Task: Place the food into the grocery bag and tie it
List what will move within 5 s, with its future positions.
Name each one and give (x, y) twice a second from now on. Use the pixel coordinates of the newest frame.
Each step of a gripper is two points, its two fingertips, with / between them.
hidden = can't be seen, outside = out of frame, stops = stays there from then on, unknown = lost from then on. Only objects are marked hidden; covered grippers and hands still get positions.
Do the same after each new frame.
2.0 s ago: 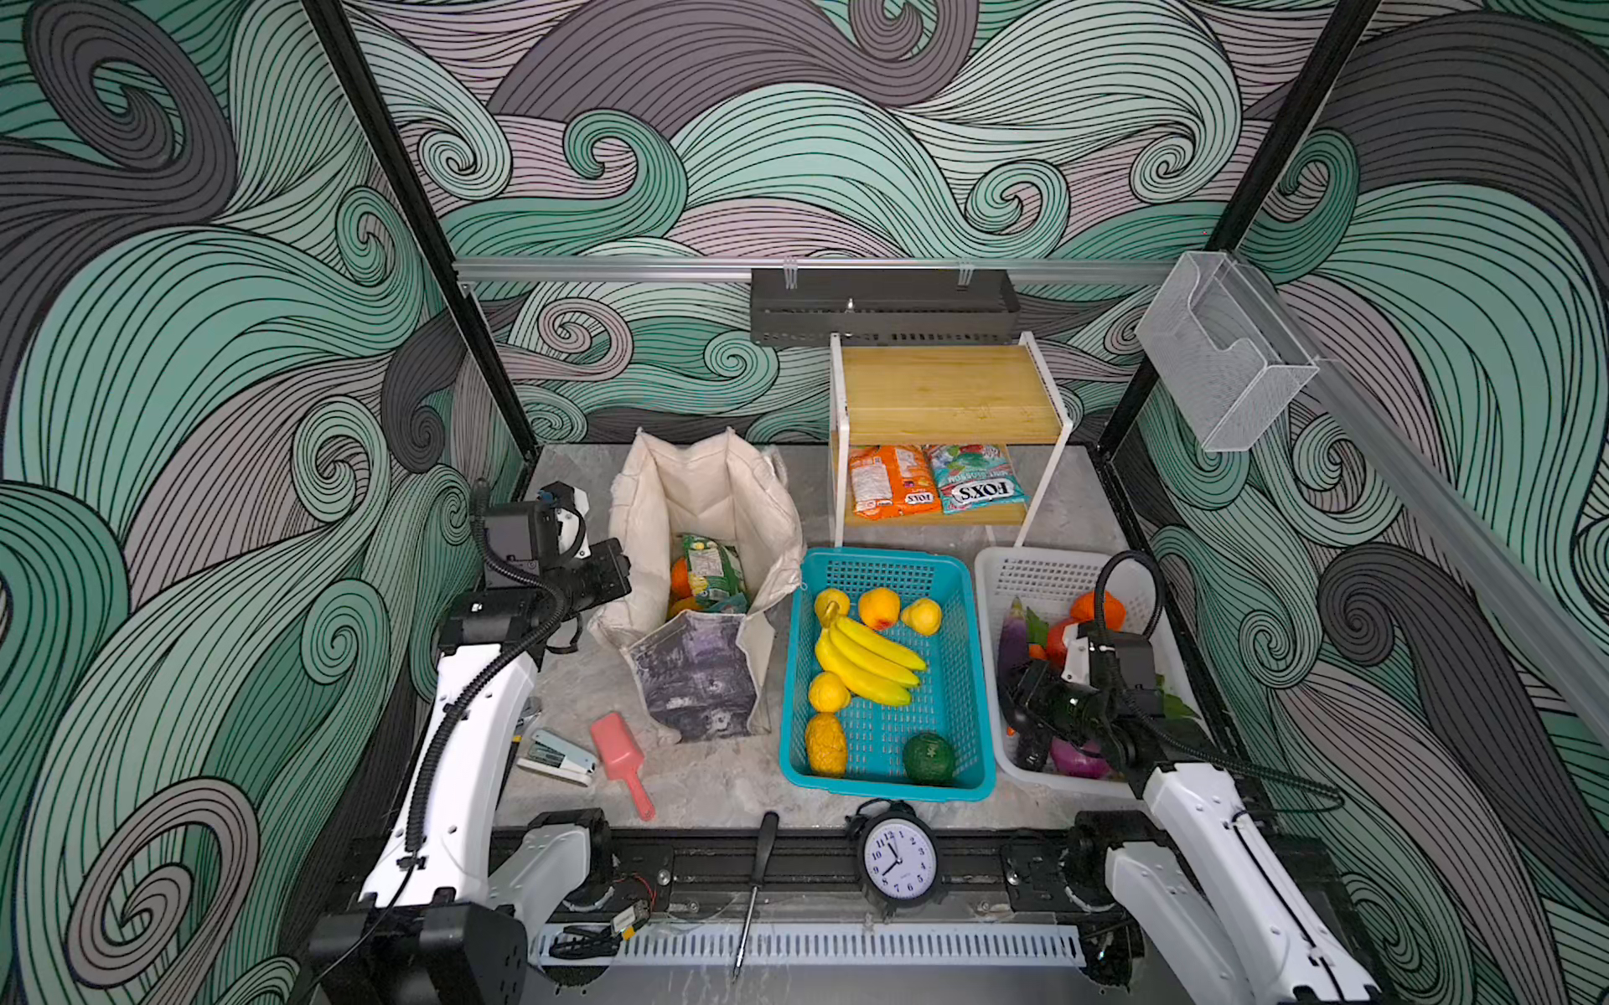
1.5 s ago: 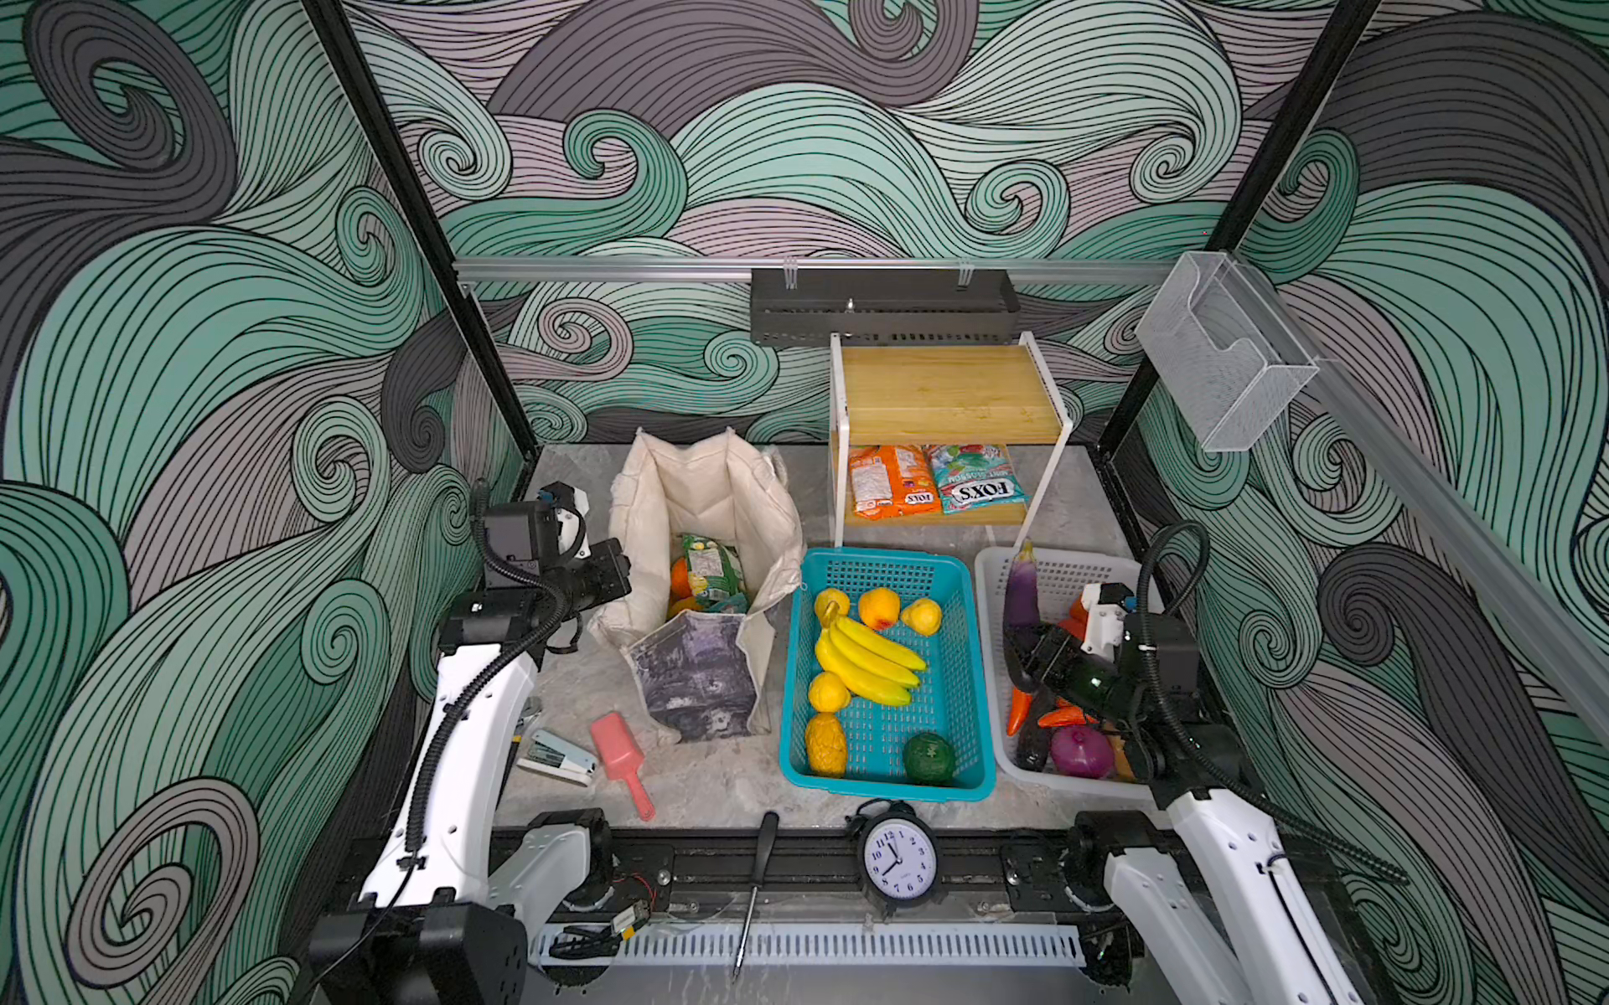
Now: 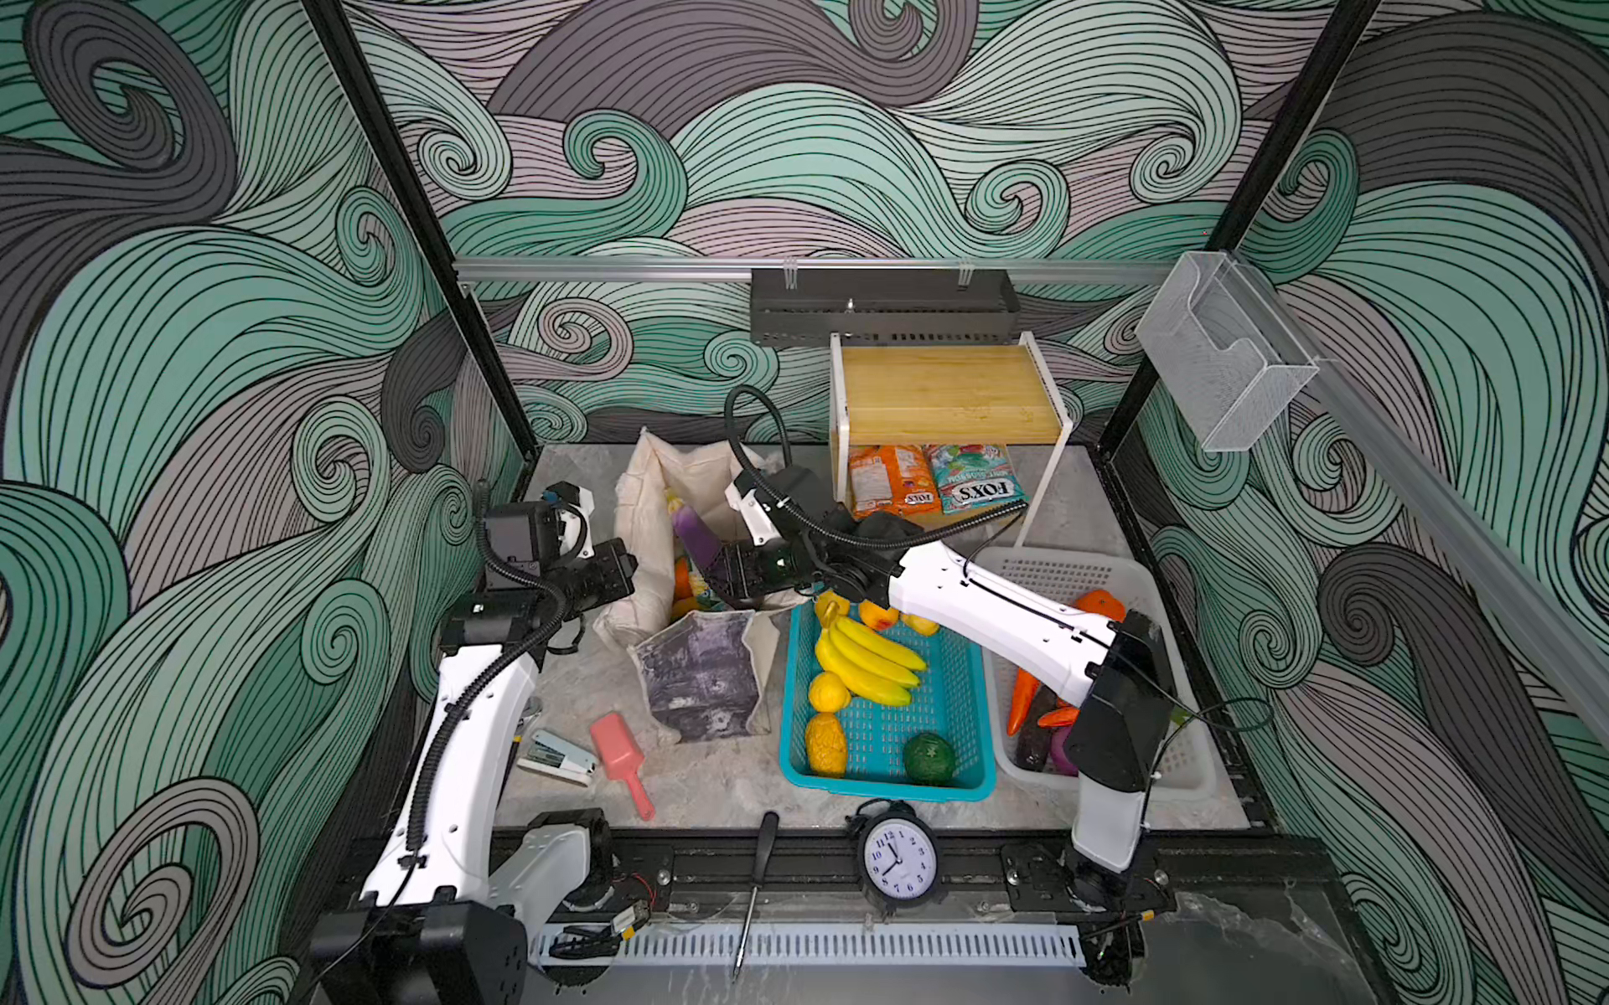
robot's right gripper: (709, 574)/(737, 569) (700, 587)/(729, 578) (705, 605)/(735, 594) (690, 615)/(745, 595) (677, 581)/(740, 556) (786, 580)/(849, 550) (952, 578)/(1013, 601) (1002, 634)/(1054, 667) (1007, 650)/(1044, 677) (1004, 661)/(1034, 682) (1010, 664)/(1028, 676)

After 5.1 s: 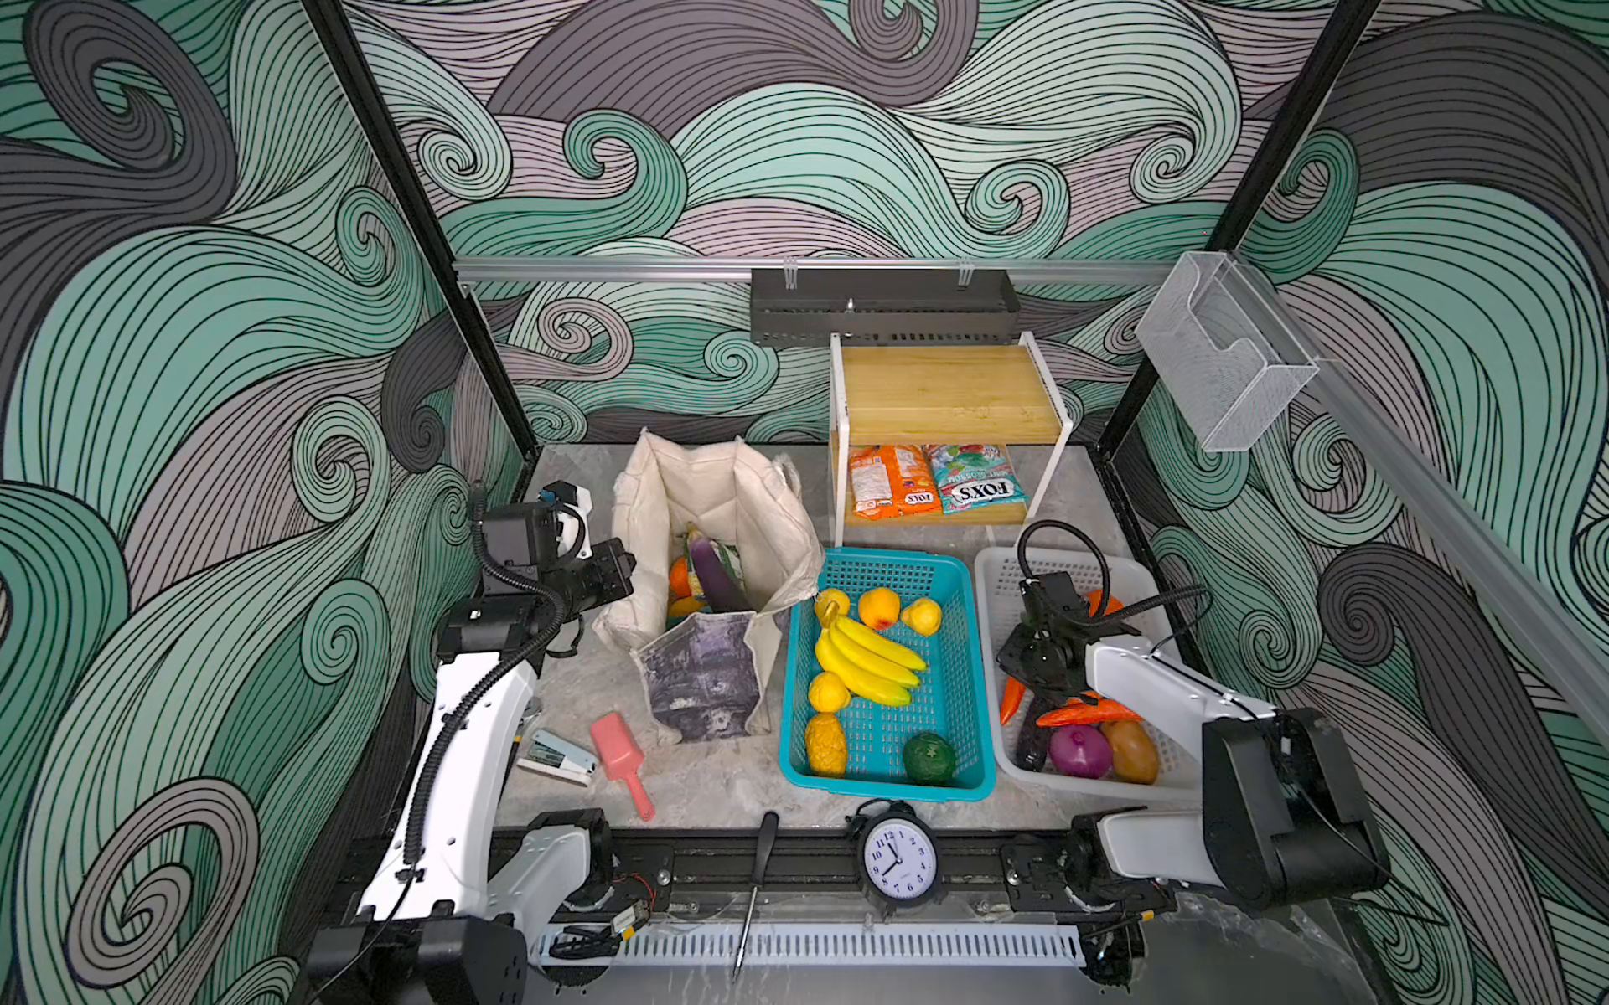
orange carrot with green leaves: (1023, 668) (1031, 643) (1048, 608) (946, 540) (759, 500) (716, 555) (699, 575) (703, 573) (708, 575) stops
robot's right gripper: (1010, 663)/(1028, 676) (1022, 632)/(1039, 645) (1038, 598)/(1054, 609) (930, 526)/(945, 530) (746, 502)/(764, 498) (708, 564)/(726, 558) (698, 595)/(719, 586) (690, 609)/(734, 591) (698, 560)/(760, 541) (794, 543)/(850, 531) (792, 565)/(794, 565)

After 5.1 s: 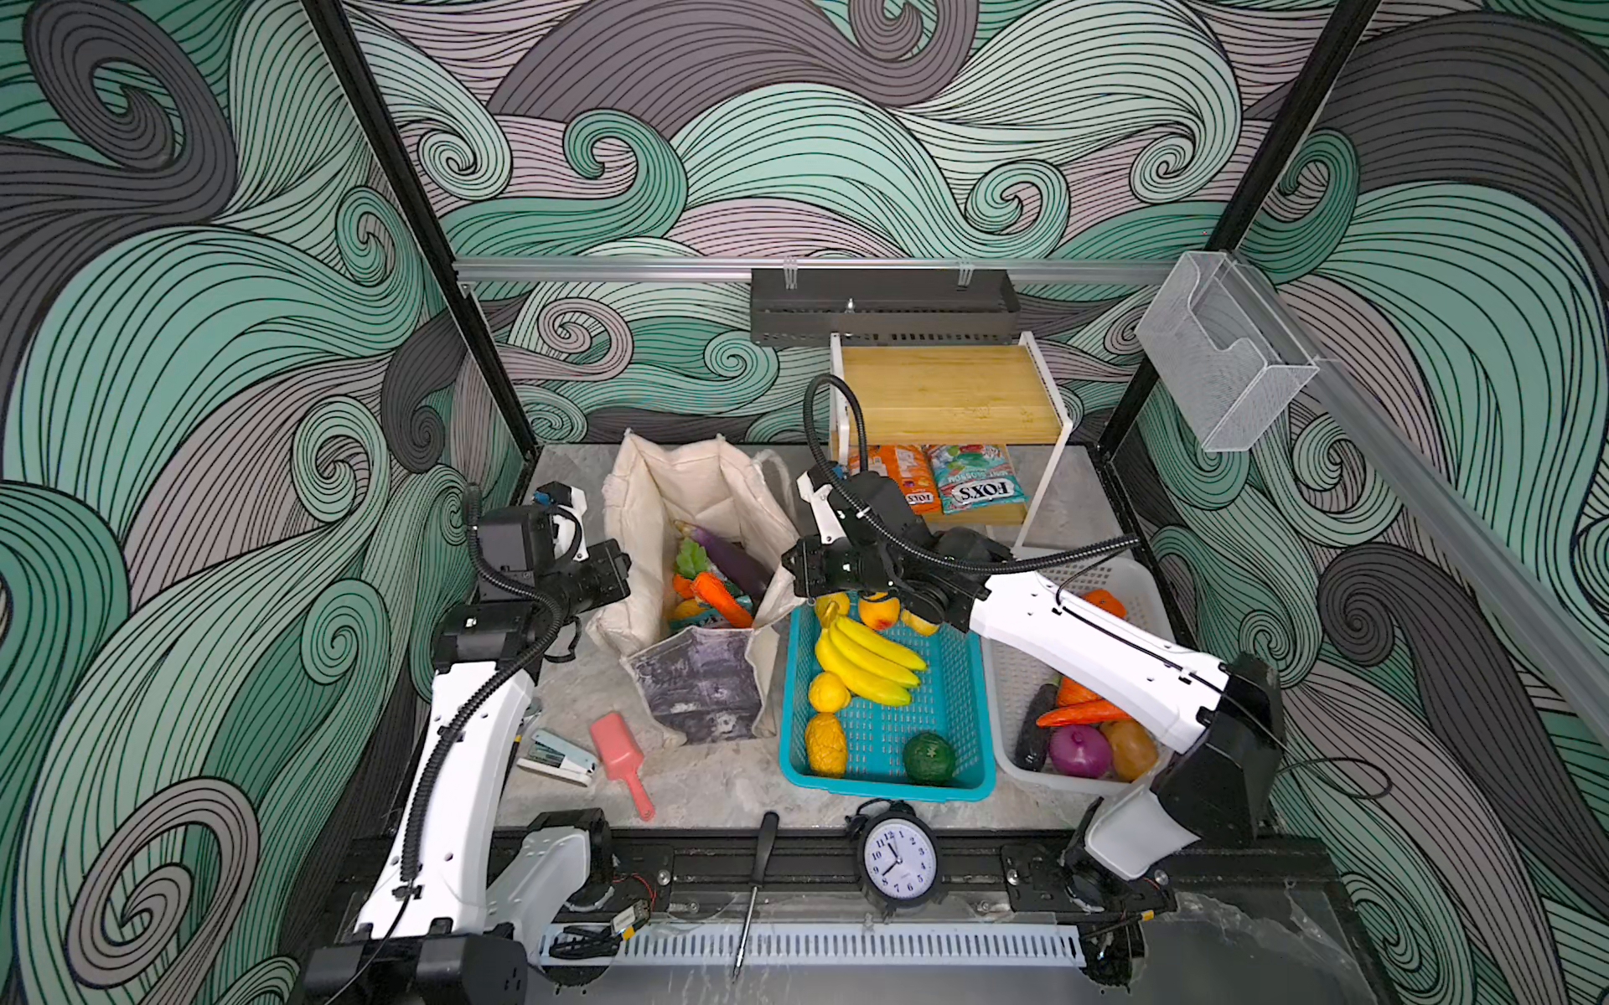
robot's left gripper: (627, 560)/(628, 560) (620, 548)/(620, 548) (628, 549)/(628, 549) (653, 539)/(654, 538) (642, 529)/(665, 521) (534, 571)/(573, 532) (617, 628)/(627, 585) (636, 599)/(636, 597) (561, 503)/(564, 496) (604, 504)/(607, 500) (579, 492)/(581, 490)
robot's right gripper: (784, 559)/(786, 559) (772, 568)/(773, 568) (773, 559)/(775, 558) (780, 555)/(781, 555) (763, 538)/(765, 538) (785, 544)/(786, 544) (782, 547)/(783, 547) (782, 549)/(784, 549) (779, 550)/(781, 550) (772, 551)/(774, 551) (743, 562)/(762, 557)

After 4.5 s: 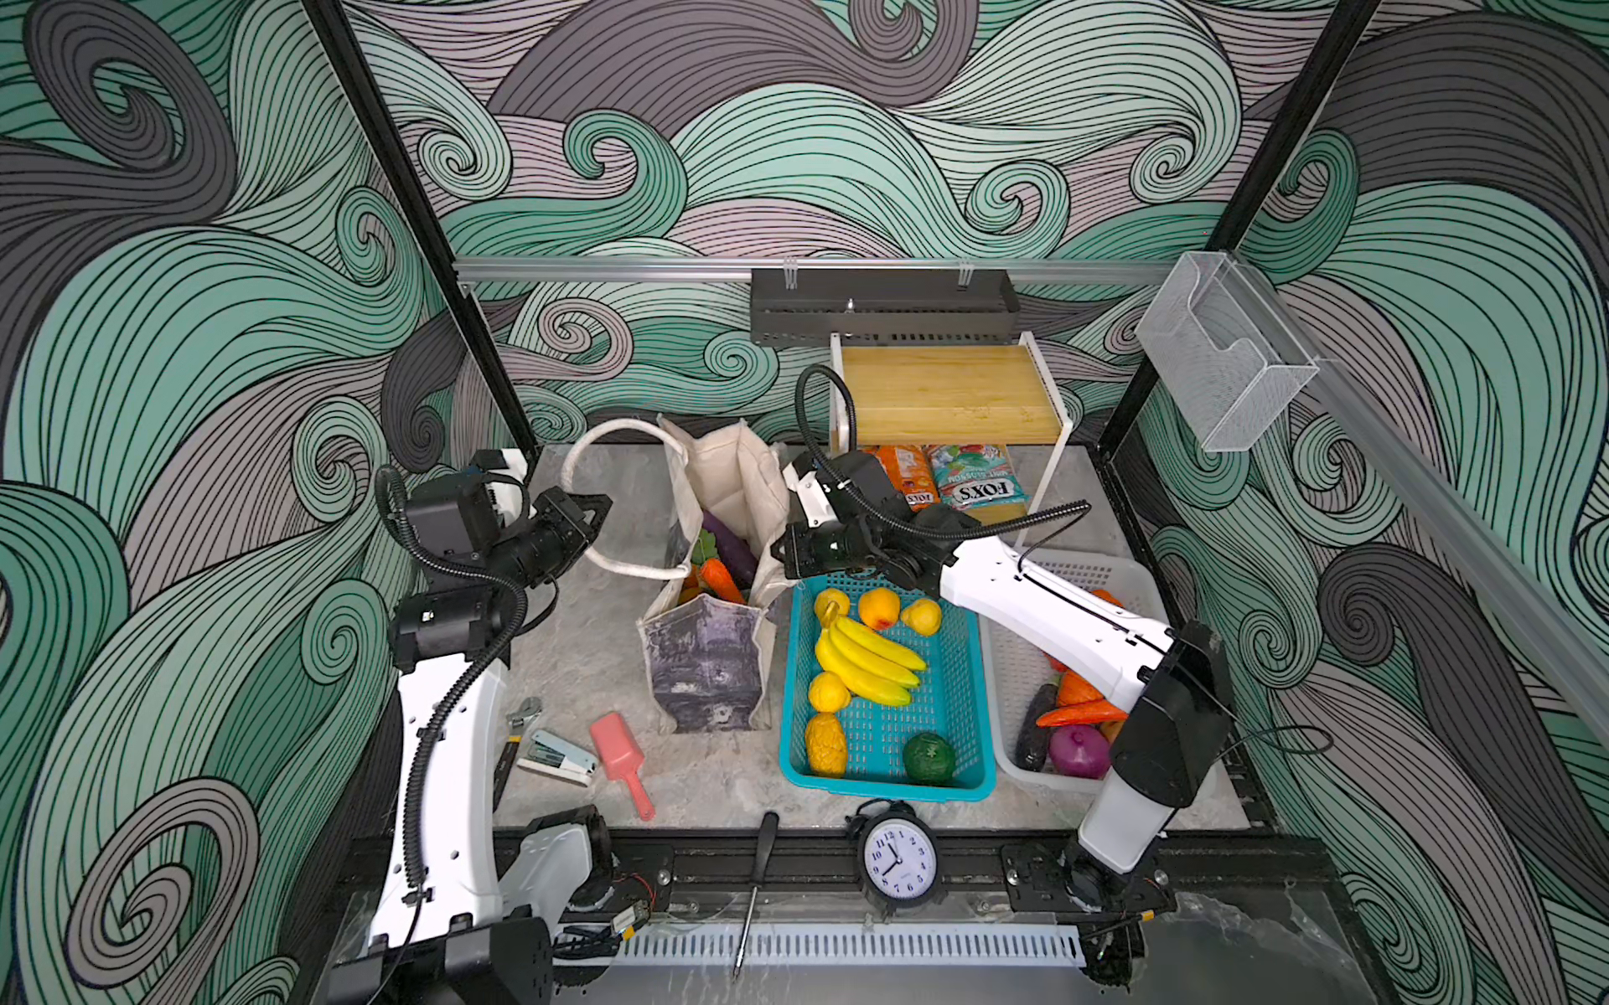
robot's left gripper: (604, 504)/(607, 500) (579, 492)/(581, 490) (573, 509)/(575, 508) (578, 511)/(580, 509) (580, 516)/(582, 514) (583, 524)/(585, 523) (577, 518)/(579, 517) (605, 502)/(607, 501) (652, 477)/(654, 476) (727, 523)/(731, 524) (728, 537)/(751, 542)
robot's right gripper: (772, 551)/(774, 551) (743, 562)/(762, 557) (814, 530)/(867, 532) (807, 550)/(844, 570) (757, 554)/(778, 573) (744, 567)/(745, 569) (815, 527)/(818, 528) (794, 508)/(797, 507) (749, 526)/(751, 524) (735, 508)/(738, 507) (733, 495)/(736, 494)

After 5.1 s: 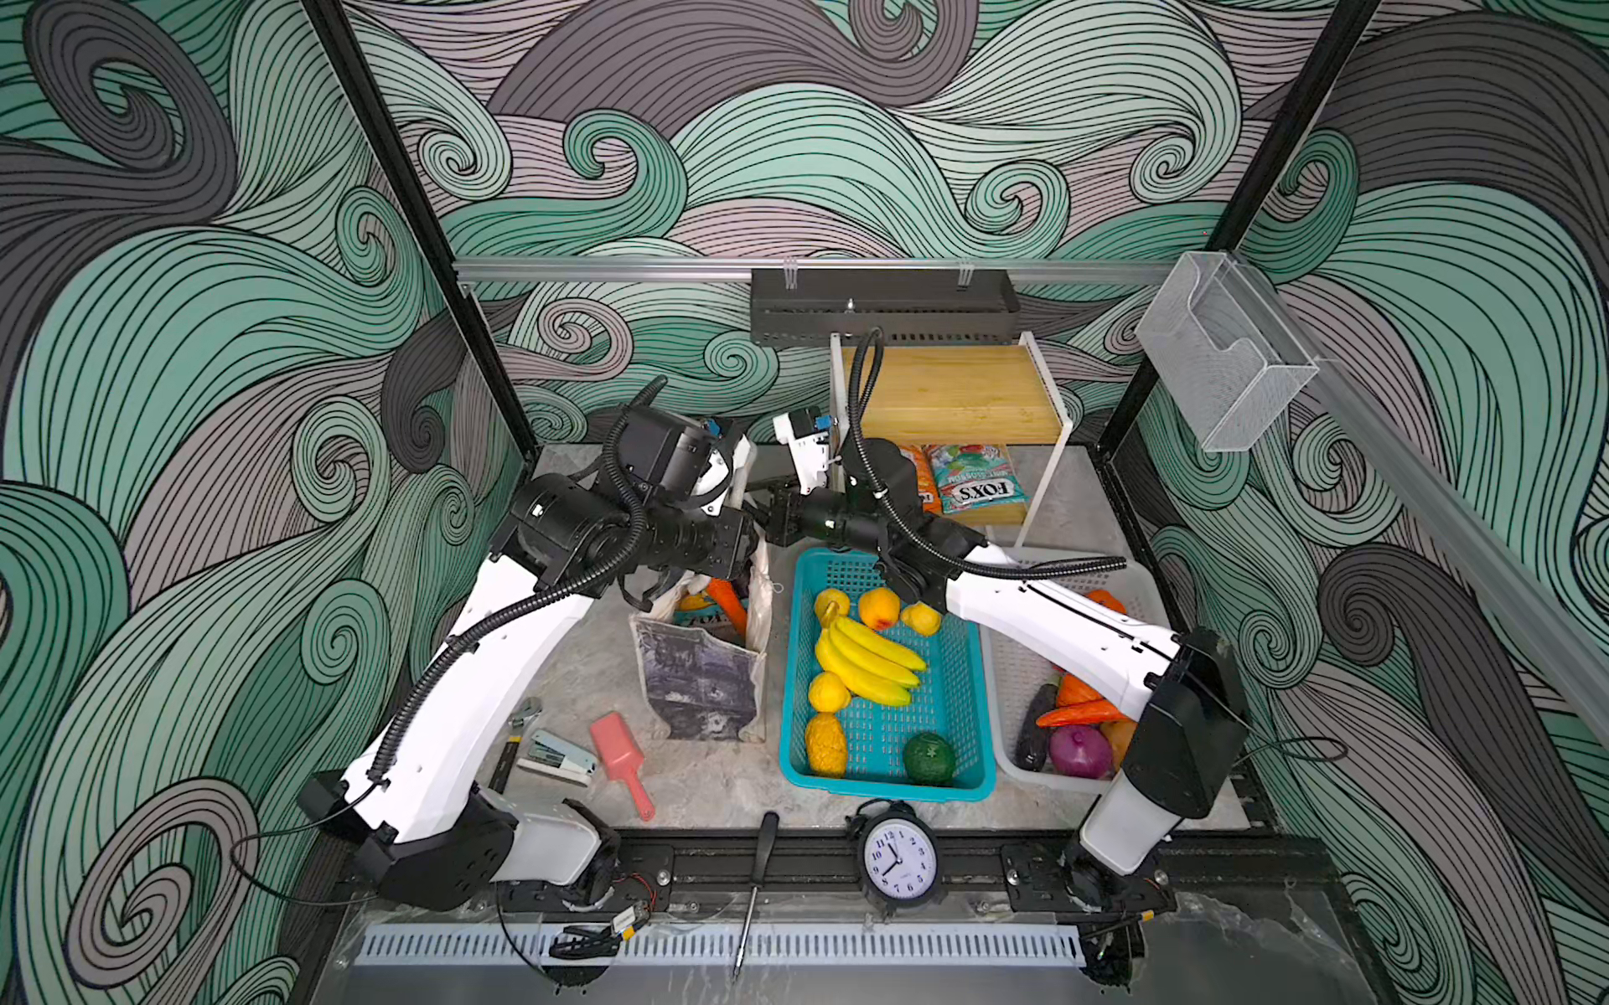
robot's left gripper: (725, 534)/(755, 542) (677, 485)/(750, 498) (651, 473)/(707, 442) (690, 467)/(725, 432) (713, 446)/(715, 445) (714, 447)/(716, 446) (717, 461)/(719, 460) (709, 469)/(710, 468) (707, 472)/(708, 471) (691, 476)/(692, 474) (640, 466)/(641, 464)
robot's right gripper: (732, 492)/(735, 491) (737, 503)/(740, 502) (752, 513)/(755, 512) (759, 535)/(761, 533) (763, 539)/(765, 536) (797, 542)/(818, 510) (751, 559)/(764, 528) (705, 602)/(705, 552) (671, 606)/(669, 558) (656, 566)/(658, 549) (724, 557)/(726, 553)

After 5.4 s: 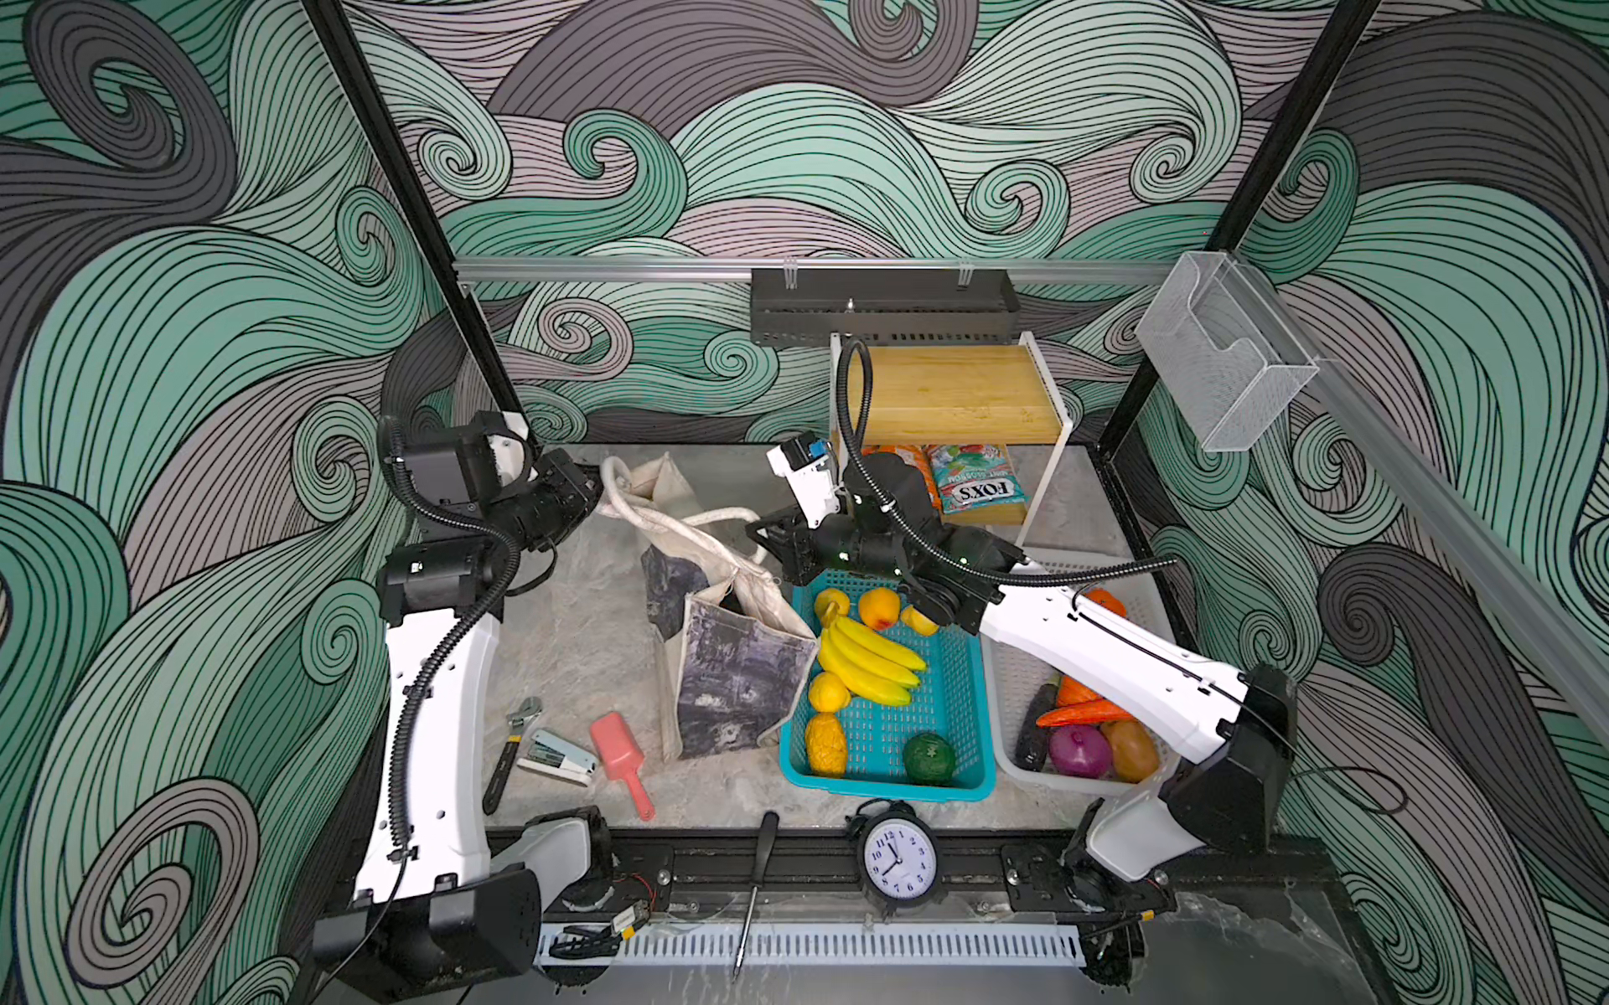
cream canvas tote bag: (719, 608) (700, 601) (690, 590) (683, 577) (678, 560) (673, 551) (666, 555) (656, 558) stops
robot's left gripper: (600, 474)/(602, 472) (553, 465)/(555, 463) (547, 471)/(548, 469) (536, 470)/(537, 468) (520, 464)/(521, 462) (553, 475)/(554, 474) (541, 479)/(542, 477) (498, 498)/(499, 496) (519, 542)/(527, 529) (505, 561)/(539, 509) (470, 568)/(522, 516)
robot's right gripper: (752, 526)/(756, 524) (768, 483)/(772, 482) (787, 471)/(791, 470) (796, 461)/(800, 460) (777, 440)/(781, 439) (763, 424)/(767, 422) (751, 435)/(756, 432) (714, 444)/(718, 441) (722, 447)/(727, 444) (715, 482)/(758, 450) (837, 522)/(902, 483)

